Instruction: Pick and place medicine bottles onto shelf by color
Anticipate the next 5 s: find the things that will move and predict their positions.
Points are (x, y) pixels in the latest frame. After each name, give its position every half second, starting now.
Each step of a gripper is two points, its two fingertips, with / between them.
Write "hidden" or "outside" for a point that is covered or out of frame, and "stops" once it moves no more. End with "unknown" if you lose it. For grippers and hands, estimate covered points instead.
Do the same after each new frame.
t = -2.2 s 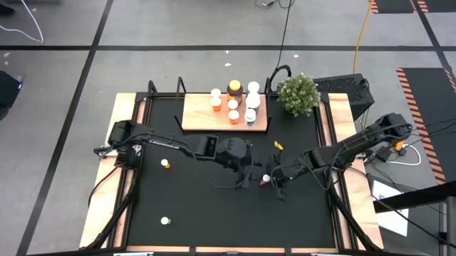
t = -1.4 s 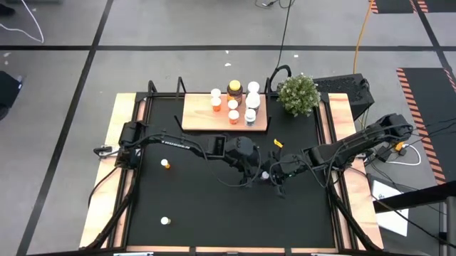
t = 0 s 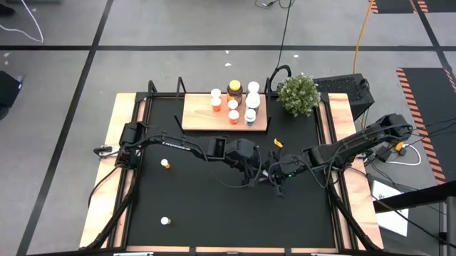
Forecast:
small red bottle with white cap: (264, 176) (261, 155) (244, 127) (220, 113) (214, 113) stops
left gripper: (266, 171)/(264, 178) (262, 150)/(260, 157) (244, 123)/(244, 130) (219, 110)/(221, 117) (213, 110)/(215, 117) (212, 111)/(214, 117) (212, 111)/(215, 117) (212, 110)/(215, 118) (208, 112)/(212, 125) (199, 125)/(200, 140) (184, 145)/(180, 160)
right gripper: (261, 174)/(261, 182) (265, 158)/(263, 173) (272, 151)/(269, 165) (275, 150)/(270, 163) (275, 149)/(270, 162) (275, 148)/(271, 161) (275, 148)/(270, 161) (274, 150)/(269, 162) (271, 159)/(267, 169) (259, 178)/(258, 186) (235, 198)/(240, 207)

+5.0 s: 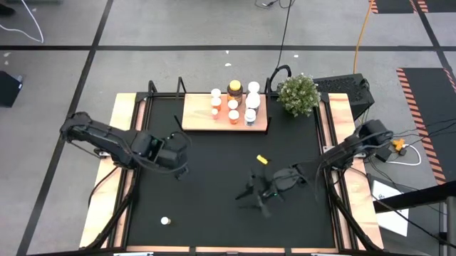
small orange bottle with white cap: hidden hidden (165, 164) (165, 164) (165, 164) (165, 164) (165, 163) (168, 160) (192, 157) (215, 155) (221, 156)
left gripper: (184, 145)/(180, 160) (170, 147)/(165, 162) (158, 146)/(153, 161) (157, 148)/(152, 162) (158, 149)/(153, 164) (158, 149)/(153, 164) (158, 148)/(153, 163) (164, 148)/(159, 163) (188, 146)/(184, 166) (213, 144)/(209, 169) (224, 147)/(222, 165)
right gripper: (235, 198)/(240, 207) (208, 180)/(208, 191) (180, 165)/(180, 180) (171, 161)/(171, 177) (168, 160)/(169, 174) (167, 160)/(167, 170) (166, 161)/(166, 168) (169, 158)/(169, 164) (192, 155)/(192, 162) (215, 153)/(215, 159) (221, 153)/(221, 160)

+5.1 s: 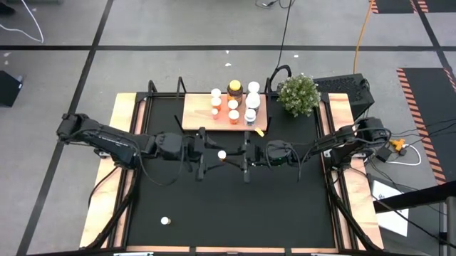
small orange bottle with white cap: (222, 156) (222, 156) (221, 147) (219, 138) (218, 130) (217, 127) (216, 124) stops
left gripper: (225, 148)/(224, 164) (223, 151)/(222, 160) (221, 143)/(221, 151) (219, 133)/(219, 141) (217, 126)/(217, 134) (216, 122)/(218, 129) (215, 118)/(218, 125) (213, 116)/(218, 121) (213, 116)/(218, 121) (214, 117)/(219, 123) (213, 116)/(219, 124)
right gripper: (222, 153)/(222, 160) (222, 153)/(222, 161) (226, 147)/(224, 156) (231, 141)/(227, 151) (237, 137)/(232, 147) (245, 137)/(240, 148) (253, 137)/(249, 148) (259, 137)/(255, 148) stops

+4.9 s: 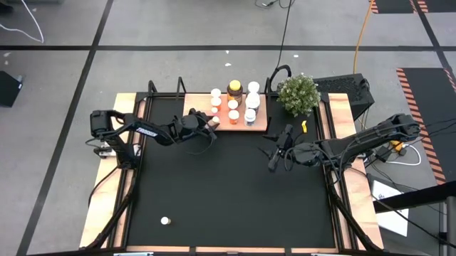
left gripper: (213, 117)/(219, 124) (212, 115)/(219, 124) (211, 115)/(218, 123) (210, 114)/(217, 123) (209, 114)/(214, 124) (201, 114)/(206, 126) (192, 120)/(194, 137) (165, 141)/(167, 155) (158, 163)/(153, 177) (165, 192)/(158, 206) (168, 209)/(163, 225)
right gripper: (262, 137)/(257, 147) (262, 137)/(257, 147) (262, 137)/(257, 147) (262, 137)/(257, 147) (262, 139)/(257, 149) (254, 152)/(251, 163) (225, 181)/(224, 193) (188, 187)/(187, 201) (178, 199)/(181, 211) (185, 205)/(190, 216) (191, 208)/(196, 219)

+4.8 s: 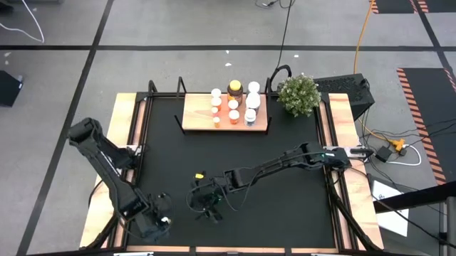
small yellow bottle with white cap: (165, 220) (165, 220) (165, 220) (165, 220) (165, 220) (166, 219) hidden hidden (205, 93) (202, 97) (202, 100)
left gripper: (168, 208)/(163, 225) (168, 210)/(164, 225) (168, 212)/(164, 226) (168, 214)/(165, 226) (168, 217)/(165, 224) (173, 206)/(171, 213) (196, 156)/(195, 164) (208, 108)/(208, 116) (204, 90)/(205, 98) (201, 94)/(202, 102) (200, 93)/(201, 102)
right gripper: (191, 208)/(197, 219) (191, 207)/(196, 218) (191, 205)/(196, 216) (192, 205)/(196, 217) (190, 200)/(193, 211) (196, 192)/(198, 203) (233, 171)/(233, 183) (258, 154)/(256, 165) (262, 140)/(258, 149) (264, 127)/(261, 134) (264, 126)/(262, 134)

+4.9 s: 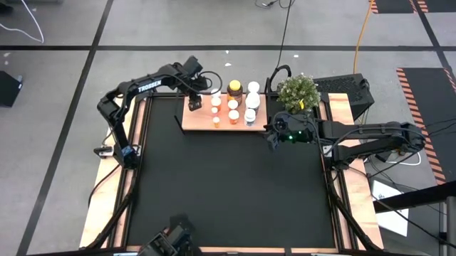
left gripper: (201, 96)/(202, 104) (195, 82)/(198, 97) (199, 115)/(200, 122) (195, 142)/(195, 144) (182, 149)/(182, 150) (170, 146)/(170, 147) (169, 144)/(169, 146) (174, 149)/(174, 150) (178, 152)/(178, 154) stops
right gripper: (264, 127)/(261, 134) (267, 122)/(265, 131) (278, 135)/(277, 139) (287, 143)/(287, 145) (290, 147)/(290, 148) (290, 149)/(290, 151) (291, 150)/(291, 151) (290, 147)/(290, 148) stops

